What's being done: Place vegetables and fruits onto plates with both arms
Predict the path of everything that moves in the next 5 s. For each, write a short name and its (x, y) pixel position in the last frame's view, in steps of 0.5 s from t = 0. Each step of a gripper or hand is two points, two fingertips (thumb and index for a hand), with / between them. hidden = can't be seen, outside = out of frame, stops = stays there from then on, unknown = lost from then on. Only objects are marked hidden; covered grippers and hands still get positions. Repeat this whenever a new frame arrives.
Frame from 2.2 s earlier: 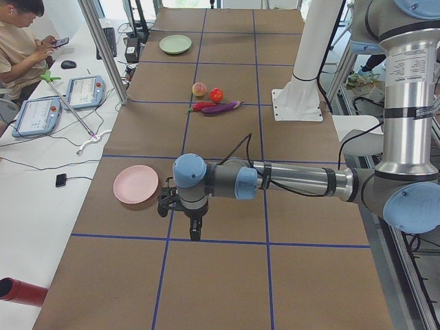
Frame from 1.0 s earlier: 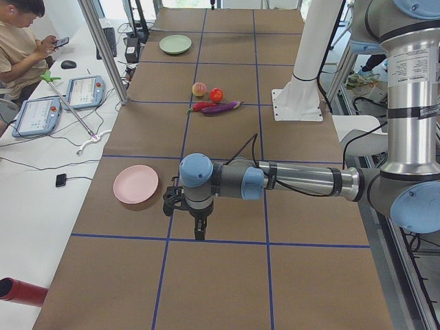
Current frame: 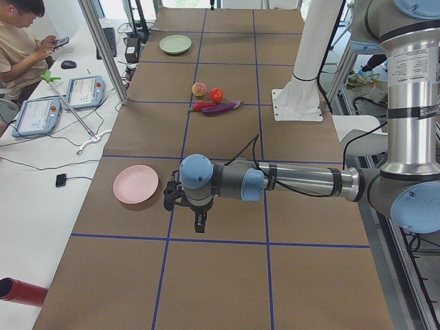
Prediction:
purple eggplant: (221, 108) (221, 108) (221, 108) (221, 108) (221, 108) (221, 108) (221, 108) (221, 108) (220, 108) (218, 106) (209, 120)
robot's left gripper: (202, 226)/(204, 202) (198, 197)/(199, 174) (200, 154)/(198, 135) (210, 127)/(206, 113) (210, 119)/(207, 106) (214, 115)/(212, 103) (222, 114)/(219, 104) (225, 113)/(223, 104) (224, 113)/(222, 105) (223, 109)/(222, 105) (219, 116)/(218, 111)
robot's right gripper: (212, 10)/(213, 5) (211, 11)/(211, 6) (211, 16)/(210, 10) (209, 22)/(207, 17) (207, 24)/(204, 19) stops

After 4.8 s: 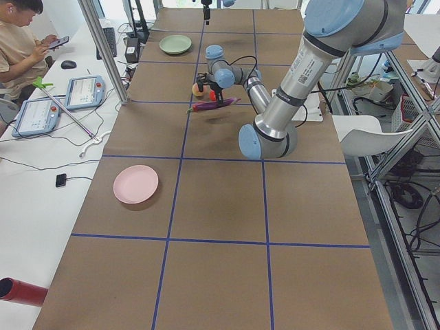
purple eggplant: (216, 105) (197, 143) (179, 181) (159, 179) (140, 174) (137, 177) (137, 181) (137, 185) stops
robot's left gripper: (220, 108)/(218, 104) (214, 136)/(214, 131) (181, 183)/(184, 177) (143, 191)/(146, 185) (138, 178)/(140, 172) (139, 184)/(141, 178) (136, 184)/(139, 176) (139, 158)/(140, 143) (176, 121)/(172, 108) (203, 106)/(198, 95) (205, 104)/(200, 95)
robot's right gripper: (207, 25)/(205, 20) (205, 25)/(203, 20) (203, 29)/(201, 24) (203, 30)/(200, 26) (204, 32)/(201, 28) (204, 32)/(201, 28) (204, 32)/(201, 27) (200, 33)/(198, 28) (195, 39)/(194, 34) (196, 42)/(195, 37) (196, 43)/(196, 38)

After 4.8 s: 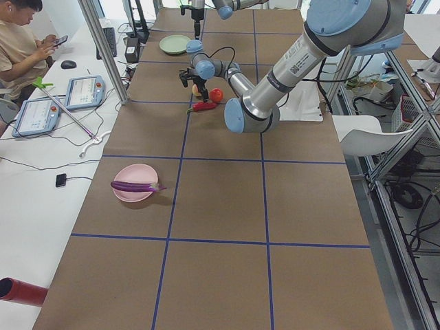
red chili pepper: (203, 106) (203, 106) (198, 103) (192, 99) (170, 121) (146, 145) (127, 166) (130, 169) (132, 171) stops
hand on the left: (52, 43)/(55, 48) (52, 43)/(55, 48) (52, 43)/(55, 48) (52, 43)/(55, 47) (52, 45)/(55, 49) (51, 46)/(55, 50) (51, 49)/(55, 52) (53, 56)/(56, 60) (53, 60)/(57, 64) stops
robot's left gripper: (205, 103)/(200, 93) (205, 107)/(201, 99) (207, 108)/(204, 103) (194, 101)/(193, 98) (168, 127)/(168, 124) (139, 159)/(140, 155) (131, 168)/(132, 164) (135, 171)/(136, 166) (137, 175)/(138, 171) (137, 176)/(139, 170) (137, 178)/(141, 165)
robot's right gripper: (196, 43)/(196, 38) (196, 43)/(196, 38) (197, 43)/(196, 38) (197, 43)/(196, 39) (196, 56)/(197, 51) (193, 71)/(195, 64) (193, 83)/(195, 75) (195, 86)/(197, 78) (195, 87)/(197, 79) (195, 90)/(197, 82) (195, 92)/(198, 84)

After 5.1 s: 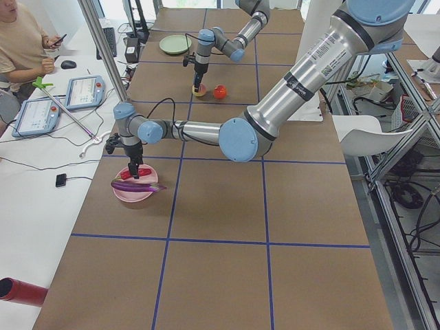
yellow-pink peach: (199, 89) (198, 87) (195, 79) (188, 56) (182, 38) (183, 36) (184, 35) (185, 40) stops
hand on the left: (51, 59)/(54, 63) (51, 59)/(54, 62) (47, 51)/(49, 54) (32, 25)/(31, 24) (23, 10)/(20, 8) (37, 35)/(38, 36) (48, 56)/(52, 60) (49, 56)/(53, 60) (51, 51)/(55, 55) (52, 44)/(56, 48) (52, 42)/(56, 46)
robot's left gripper: (137, 178)/(141, 165) (138, 177)/(141, 164) (139, 161)/(142, 148) (147, 152)/(148, 138) (158, 153)/(160, 139) (181, 162)/(182, 145) (190, 164)/(191, 147) stops
robot's right gripper: (196, 92)/(198, 84) (196, 93)/(199, 86) (190, 83)/(194, 77) (180, 57)/(184, 52) (180, 38)/(182, 33) (181, 32)/(182, 26) (182, 39)/(183, 33) (184, 43)/(185, 37) (179, 42)/(180, 35) (180, 53)/(183, 46) (198, 76)/(201, 70)

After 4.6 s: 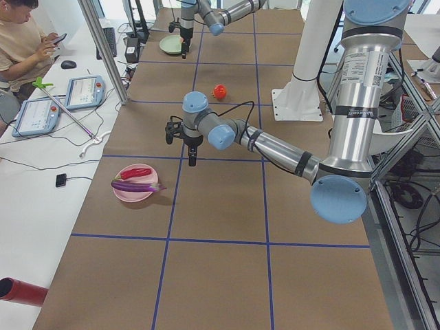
round red fruit: (219, 91) (219, 91) (219, 91) (218, 90) (217, 88) (215, 86) (200, 69) (175, 41) (175, 39) (174, 38) (172, 43)
hand on the left: (52, 42)/(56, 46) (51, 42)/(56, 46) (51, 41)/(56, 45) (49, 42)/(55, 46) (48, 43)/(53, 48) (47, 45)/(51, 49) (46, 46)/(50, 50) (45, 48)/(50, 51) (45, 50)/(50, 54) (44, 51)/(49, 55) (21, 24)/(25, 25)
robot's right gripper: (184, 60)/(187, 53) (202, 79)/(205, 72) (215, 89)/(216, 81) (218, 94)/(219, 85) (218, 96)/(219, 89) (213, 87)/(214, 80) (189, 55)/(192, 48) (172, 43)/(176, 37) (172, 39)/(174, 32) stops

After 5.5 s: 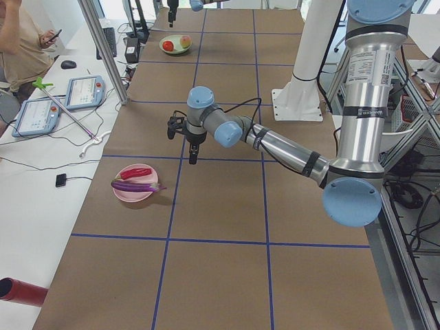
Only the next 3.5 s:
smartphone: (54, 36) (55, 37) (58, 37) (60, 35) (63, 34) (67, 35) (70, 35) (72, 36)
hand on the left: (12, 1)/(16, 0) (32, 33)/(36, 35) (32, 35)/(36, 36) (21, 19)/(23, 18) (15, 11)/(18, 9) (31, 31)/(34, 32) (46, 50)/(51, 55) (54, 60)/(60, 67)
hand on the right: (52, 32)/(56, 39) (54, 34)/(57, 41) (56, 33)/(59, 40) (59, 30)/(63, 38) (61, 29)/(66, 36) (64, 30)/(69, 38) (67, 32)/(72, 39) (69, 33)/(74, 40)
robot's left gripper: (192, 164)/(194, 146) (197, 192)/(204, 172) (210, 220)/(217, 198) (215, 225)/(221, 202) (215, 225)/(222, 201) (216, 228)/(222, 205) stops
robot's right gripper: (171, 28)/(174, 22) (197, 17)/(198, 12) (212, 7)/(213, 3) (219, 4)/(219, 0) (219, 5)/(219, 0) (220, 6)/(219, 1) (219, 2)/outside (220, 1)/outside

